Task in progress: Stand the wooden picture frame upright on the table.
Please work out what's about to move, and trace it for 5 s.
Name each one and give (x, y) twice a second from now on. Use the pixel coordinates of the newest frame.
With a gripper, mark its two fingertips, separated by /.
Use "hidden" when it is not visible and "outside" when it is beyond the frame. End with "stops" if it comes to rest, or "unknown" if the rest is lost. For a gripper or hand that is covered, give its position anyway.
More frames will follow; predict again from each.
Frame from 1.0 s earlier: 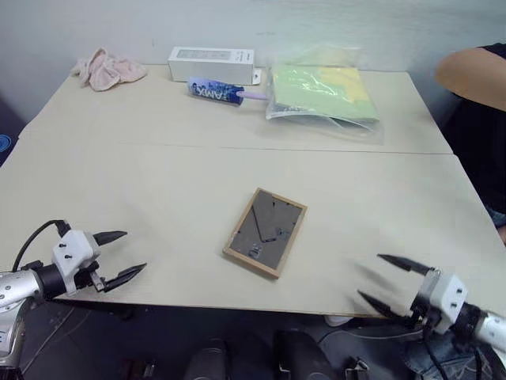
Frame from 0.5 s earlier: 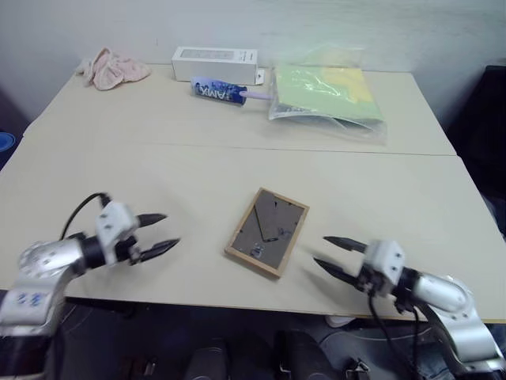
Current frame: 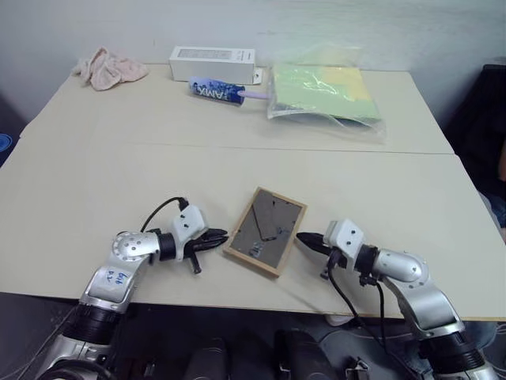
wooden picture frame: (266, 232) (266, 229) (266, 229) (264, 221) (261, 212) (263, 203) (264, 205) (259, 207) (261, 212) (266, 213) (275, 197)
left gripper: (228, 232)/(229, 237) (222, 238)/(225, 245) (225, 248)/(227, 248) (233, 242)/(236, 240) (236, 236)/(238, 234) (239, 231)/(242, 229) (240, 232)/(243, 229) (237, 229)/(240, 226) (237, 229)/(240, 225) (234, 227)/(238, 226) (216, 212)/(224, 228)
right gripper: (297, 233)/(296, 236) (295, 228)/(294, 230) (298, 248)/(298, 250) (296, 234)/(294, 243) (297, 217)/(292, 236) (294, 193)/(282, 223) (289, 197)/(281, 233) (294, 186)/(285, 231) (288, 191)/(284, 227) (284, 197)/(285, 218) (287, 198)/(285, 212)

